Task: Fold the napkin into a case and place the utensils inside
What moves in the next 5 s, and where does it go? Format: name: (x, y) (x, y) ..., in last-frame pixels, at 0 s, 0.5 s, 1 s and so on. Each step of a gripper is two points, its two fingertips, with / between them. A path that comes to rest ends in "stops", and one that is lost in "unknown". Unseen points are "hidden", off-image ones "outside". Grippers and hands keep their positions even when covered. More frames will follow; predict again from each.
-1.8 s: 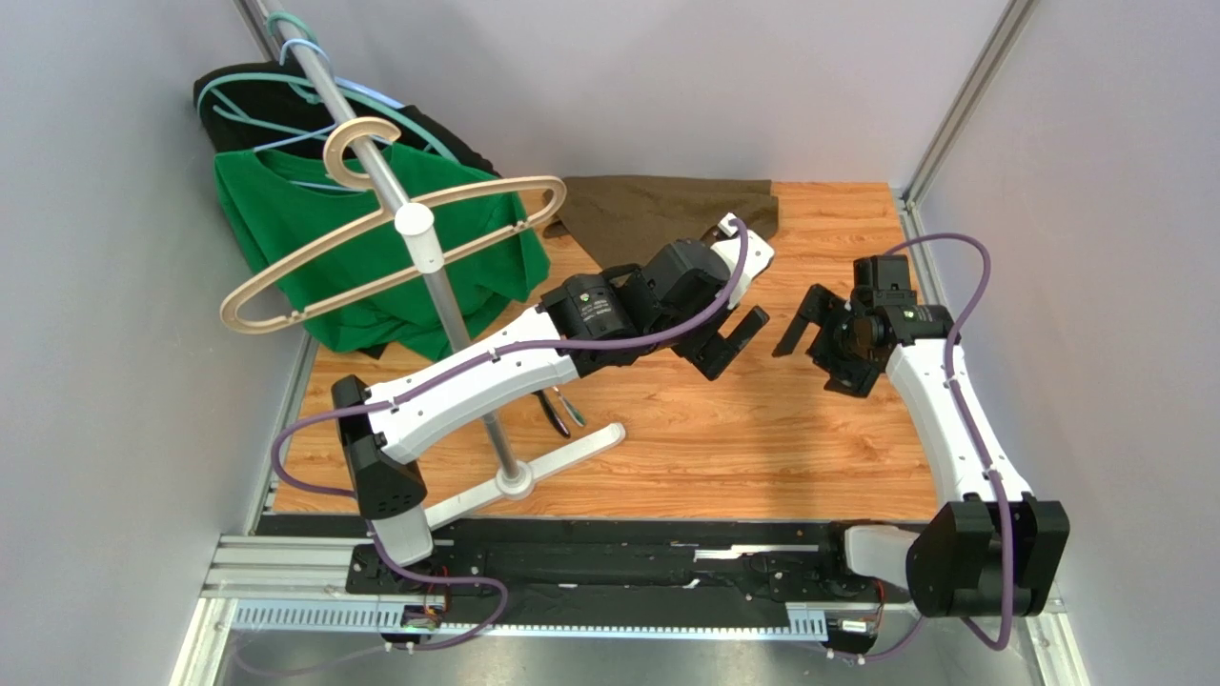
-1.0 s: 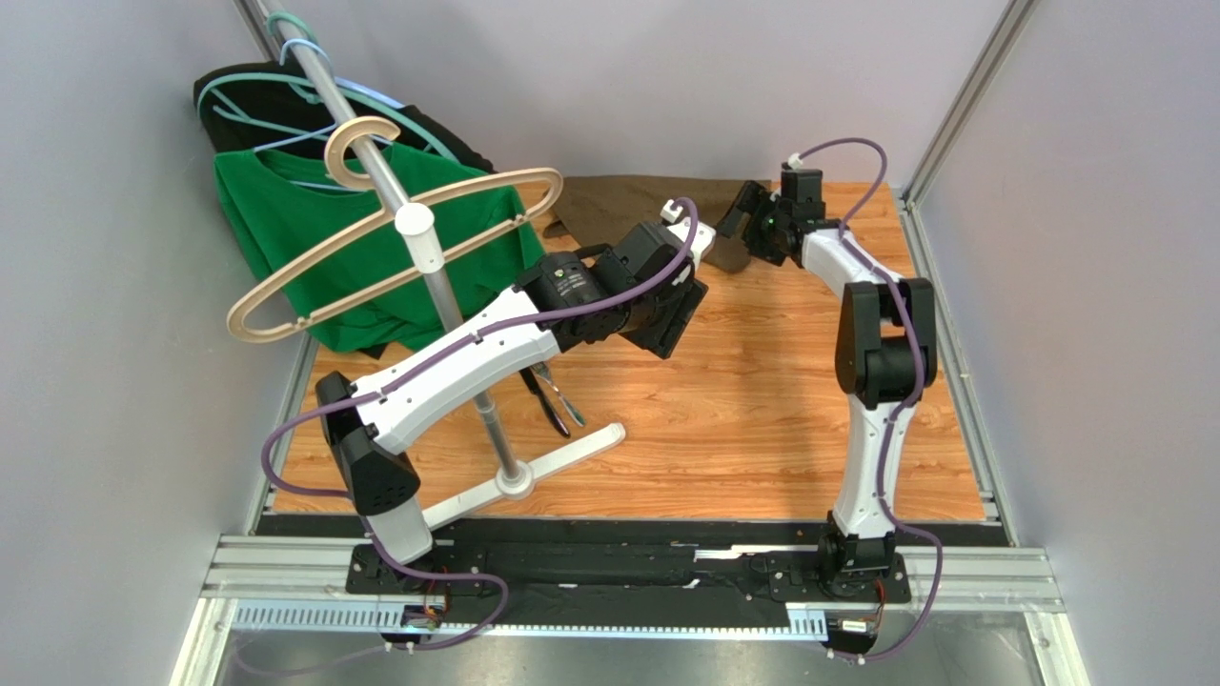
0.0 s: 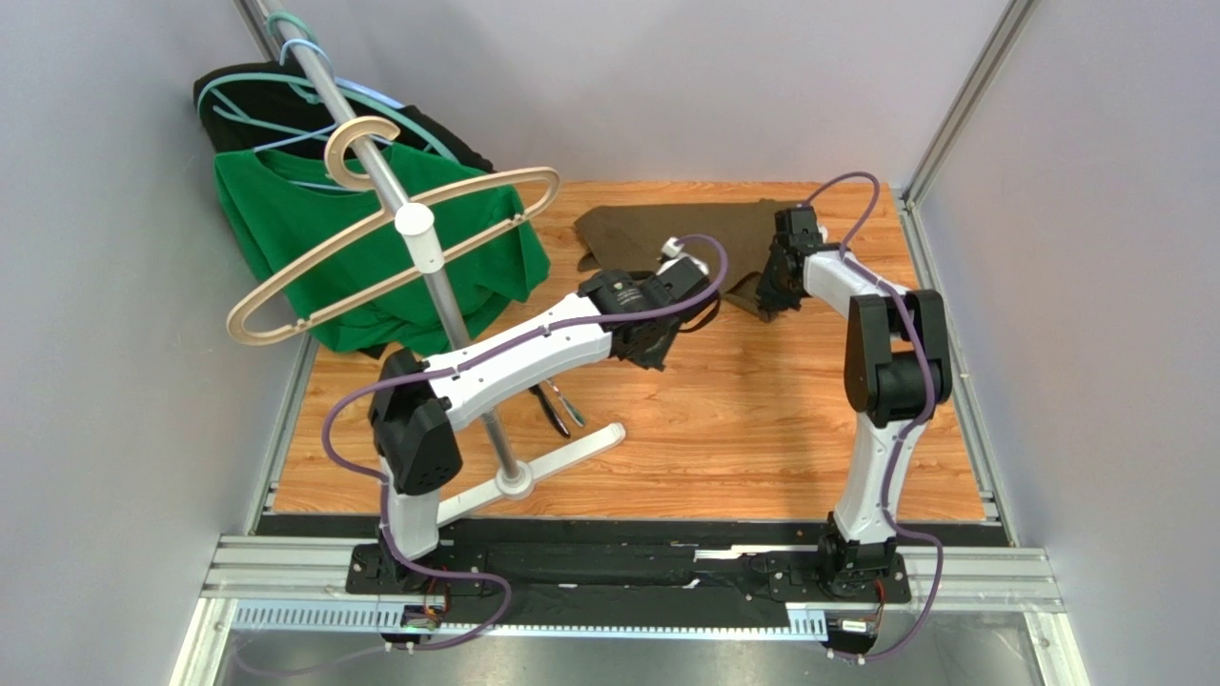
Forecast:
brown cloth napkin: (686, 259) (686, 263) (691, 269) (708, 303) (719, 326) (719, 326) (719, 326) (726, 323) (728, 322) (721, 320) (713, 321)
white and metal clothes rack: (435, 286) (398, 289) (351, 296) (341, 300) stops
beige plastic hanger: (389, 240) (367, 240) (336, 248) (351, 246) (362, 243) (366, 237) (342, 243) stops
robot's left gripper: (637, 352)/(637, 352) (551, 346)/(551, 346) (485, 358)/(485, 358) (572, 350)/(584, 353) (647, 381)/(663, 386) (601, 372)/(630, 375) (617, 374)/(632, 376) (613, 366)/(613, 366) (615, 348)/(615, 348) (622, 337)/(622, 337) (639, 266)/(639, 266)
robot's right gripper: (765, 306)/(765, 306) (759, 313)/(759, 313) (760, 308)/(760, 308) (752, 371)/(769, 377) (788, 371)/(826, 389) (789, 372)/(820, 386) (790, 373)/(819, 386) (813, 317)/(841, 329) (748, 396)/(780, 411) (759, 402)/(772, 407) (823, 352)/(823, 352)

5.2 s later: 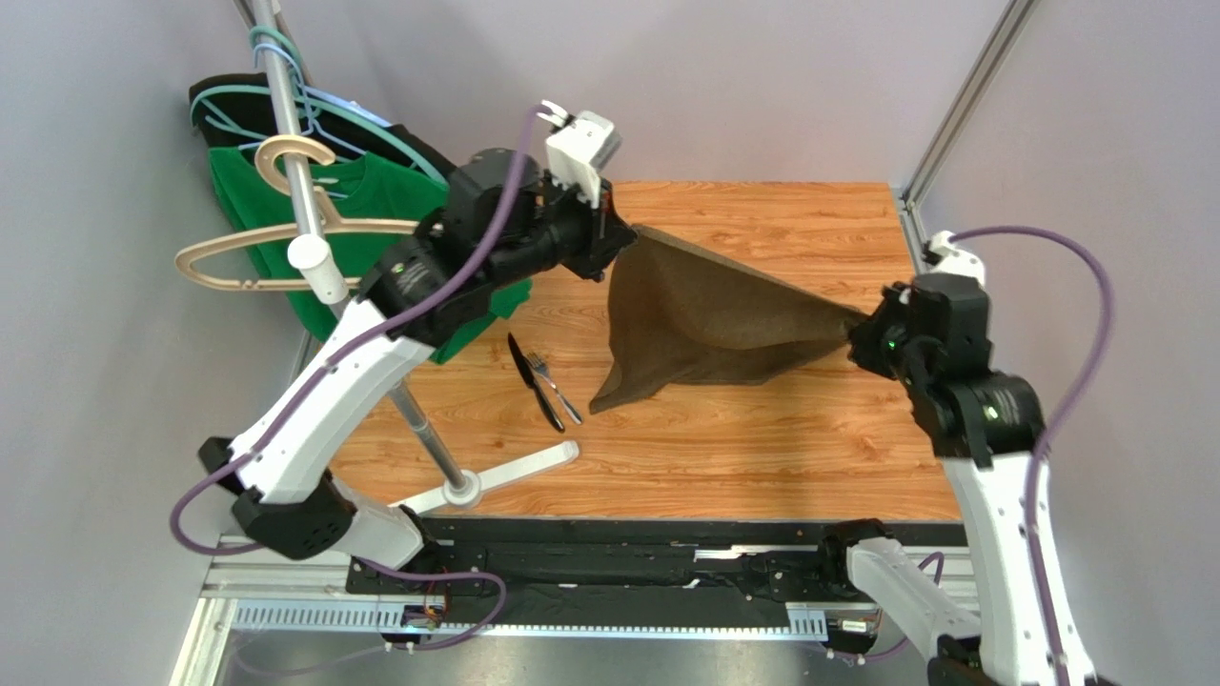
brown cloth napkin: (709, 322) (879, 426) (820, 369) (744, 332) (742, 332) (738, 330) (731, 332) (728, 334) (723, 331) (720, 331) (700, 358)
robot's left gripper: (635, 233)/(635, 233) (591, 184)/(591, 184) (688, 222)/(689, 223) (669, 287)/(698, 308) (657, 327)/(691, 343) (659, 338)/(688, 349) (664, 338)/(664, 338) (674, 344)/(674, 344) (643, 250)/(643, 250) (565, 175)/(565, 175) (651, 232)/(667, 244)
robot's right gripper: (859, 334)/(859, 334) (940, 360)/(940, 360) (791, 243)/(791, 243) (761, 246)/(796, 262) (720, 352)/(737, 362) (702, 360)/(722, 375) (695, 341)/(710, 354) (714, 360)/(714, 360) (875, 300)/(875, 300) (936, 332)/(936, 332) (825, 353)/(866, 374)

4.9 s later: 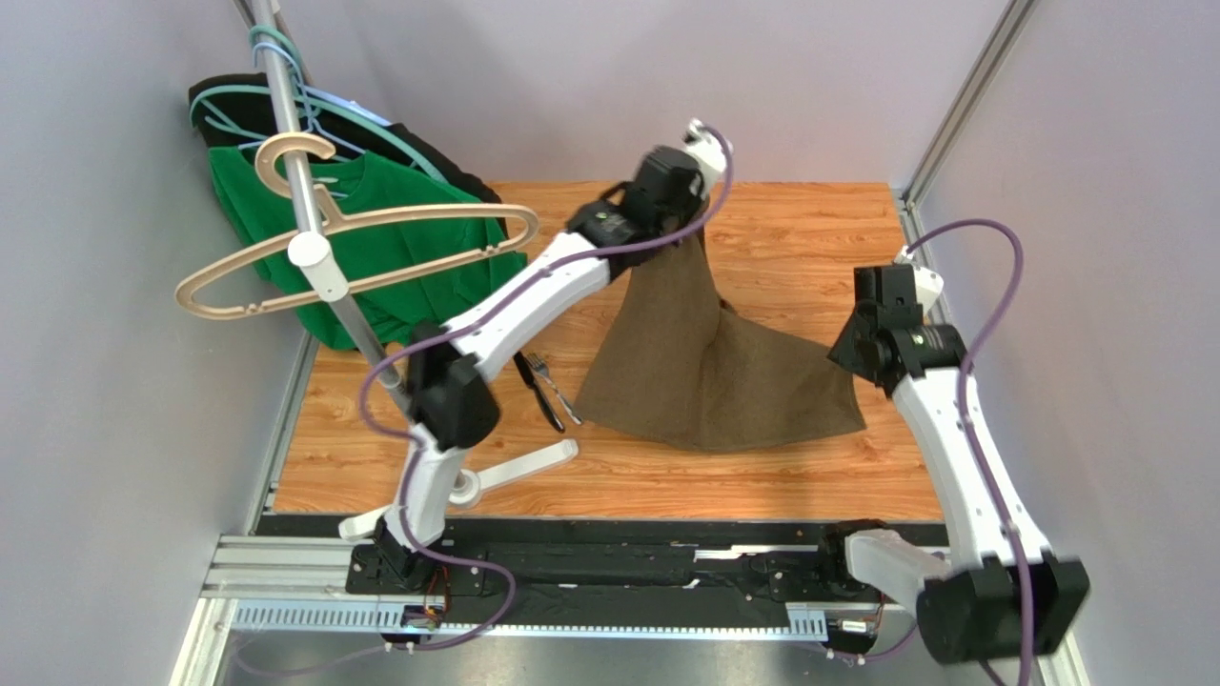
brown cloth napkin: (700, 358) (701, 356) (706, 355) (710, 351) (711, 345) (711, 345) (717, 348) (730, 343) stops
robot's left gripper: (666, 205)/(670, 208) (639, 264)/(655, 274) (673, 360)/(676, 361) (684, 324)/(687, 325) (689, 316)/(692, 317) (694, 317)/(696, 318) (695, 317)/(703, 319) (725, 304)/(740, 308) (640, 343)/(657, 347) (590, 377)/(604, 380) (590, 388)/(610, 390)
robot's right gripper: (844, 355)/(862, 364) (812, 384)/(851, 408) (832, 401)/(837, 405) (852, 416)/(866, 430) (854, 423)/(867, 434) (854, 412)/(868, 424) (860, 413)/(860, 413) (871, 422)/(871, 422) (876, 413)/(876, 413) stops

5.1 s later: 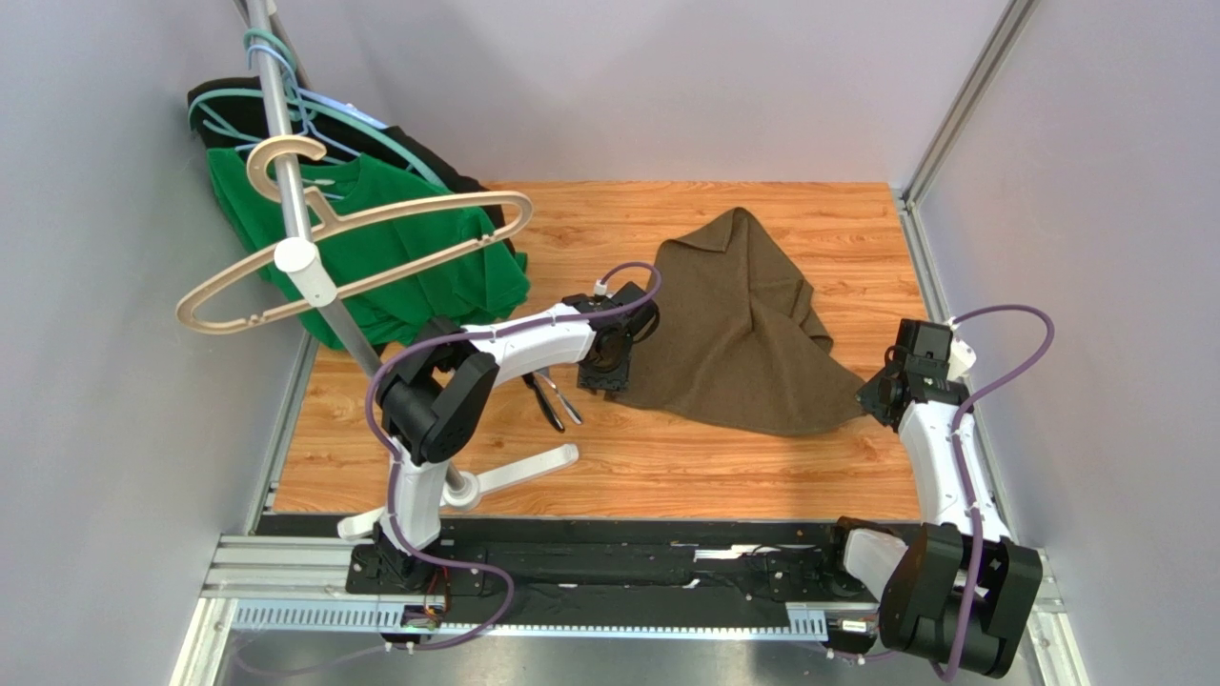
brown cloth napkin: (736, 337) (737, 337) (757, 336) (775, 337) (713, 334) (749, 377) (749, 345) (738, 361) (734, 364) (736, 360) (738, 344)
robot's left gripper: (595, 390)/(612, 392) (610, 387)/(610, 387) (653, 308)/(653, 308) (595, 169)/(595, 169) (565, 70)/(565, 70) (694, 185)/(694, 185) (678, 191)/(678, 191) (649, 223)/(649, 223) (637, 229)/(637, 229) (635, 240)/(635, 240) (644, 174)/(644, 174)
robot's right gripper: (871, 406)/(871, 406) (873, 404)/(873, 404) (925, 344)/(925, 344) (1069, 317)/(1069, 317) (1035, 304)/(1035, 304) (930, 286)/(930, 286) (900, 283)/(900, 283) (875, 333)/(875, 333) (864, 367)/(864, 367) (869, 370)/(869, 370) (908, 250)/(908, 250)

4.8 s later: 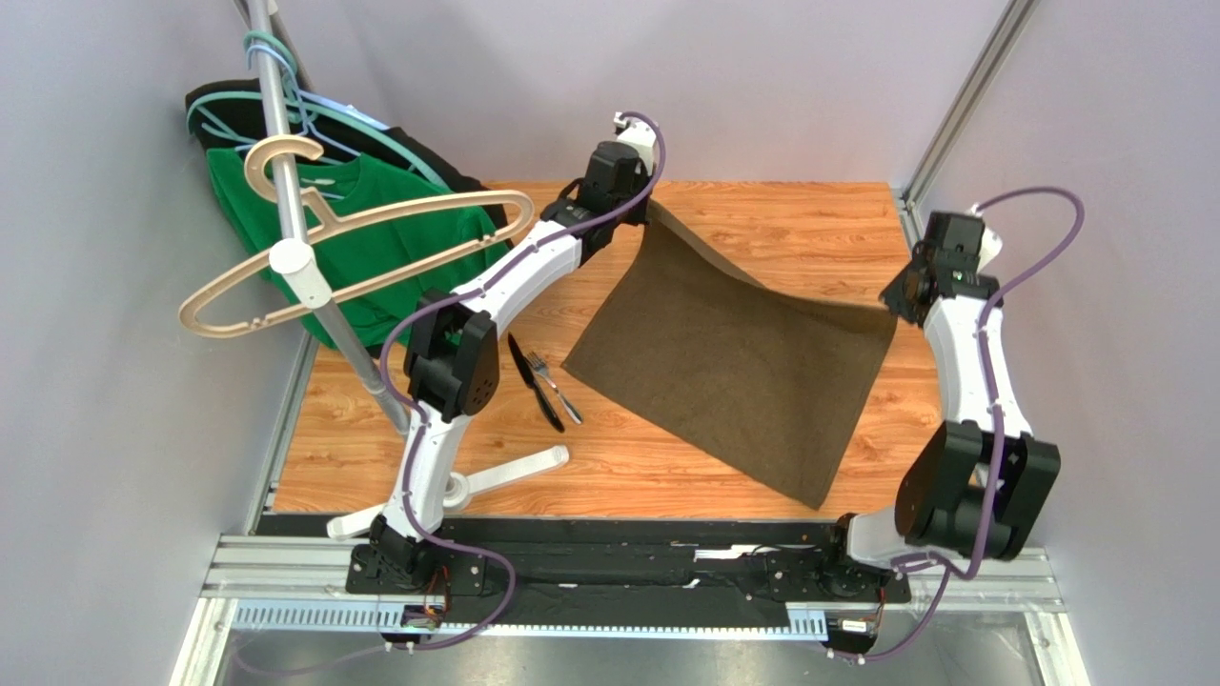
brown cloth napkin: (738, 354) (738, 332) (736, 350) (728, 367) (724, 371) (725, 376) (727, 383) (726, 387) (723, 357) (722, 340) (724, 348)
white and metal clothes rack: (318, 305) (317, 305) (298, 311) (276, 318) stops
beige plastic hanger: (349, 250) (320, 254) (332, 254) (299, 276) (304, 277) (314, 272) stops
robot's left gripper: (641, 198)/(641, 198) (638, 165)/(638, 165) (618, 225)/(618, 225) (601, 265)/(601, 265) (597, 301)/(597, 301) (592, 323)/(592, 323) (588, 332)/(588, 332) (581, 345)/(581, 345) (584, 347)/(584, 347) (583, 332)/(583, 332) (582, 327)/(582, 327)
robot's right gripper: (897, 306)/(897, 306) (903, 243)/(903, 243) (883, 320)/(883, 320) (859, 394)/(859, 394) (846, 422)/(846, 422) (841, 446)/(841, 446) (849, 453)/(849, 453) (833, 469)/(833, 469) (823, 428)/(823, 428) (841, 377)/(841, 377) (847, 410)/(847, 410)

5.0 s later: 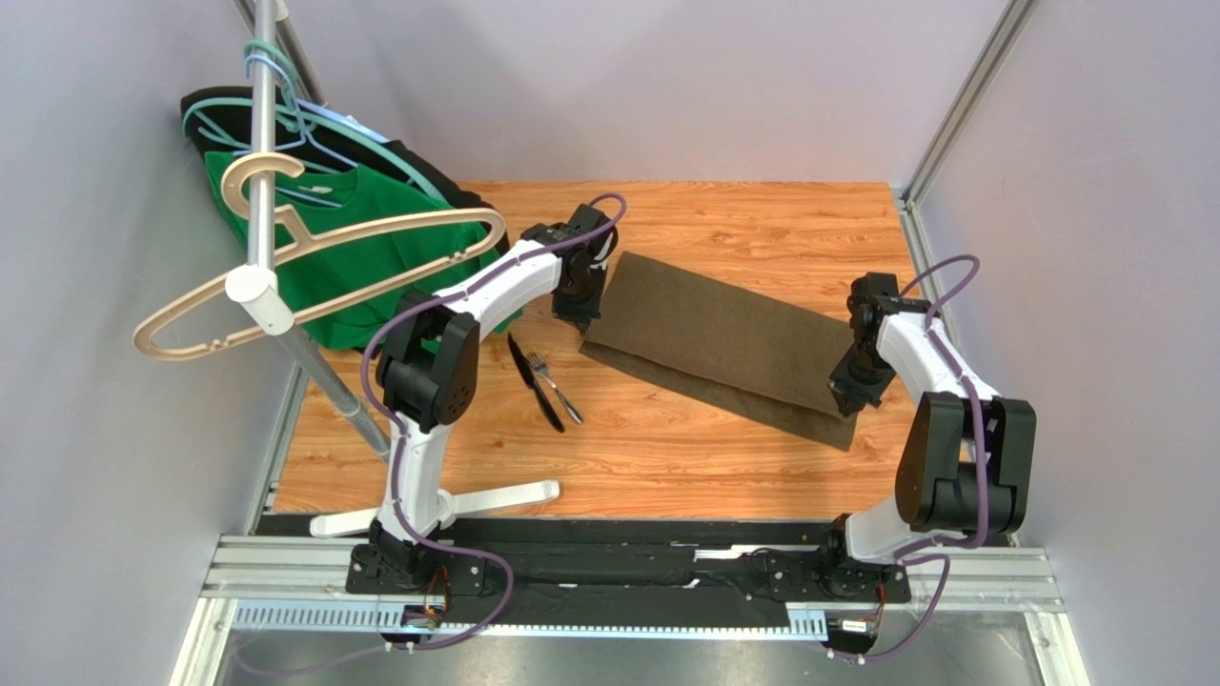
robot's left gripper: (582, 328)/(582, 328) (583, 332)/(583, 332) (584, 317)/(584, 317) (584, 329)/(584, 329) (583, 341)/(583, 341) (572, 337)/(585, 339) (635, 335)/(637, 335) (651, 345)/(653, 345) (717, 342)/(719, 343) stops
robot's right gripper: (846, 412)/(846, 412) (844, 404)/(844, 404) (862, 385)/(862, 385) (844, 436)/(844, 436) (836, 452)/(836, 452) (816, 433)/(854, 457) (816, 397)/(823, 402) (795, 354)/(808, 362) (817, 348)/(848, 367) (830, 366)/(857, 380) (835, 368)/(845, 372)

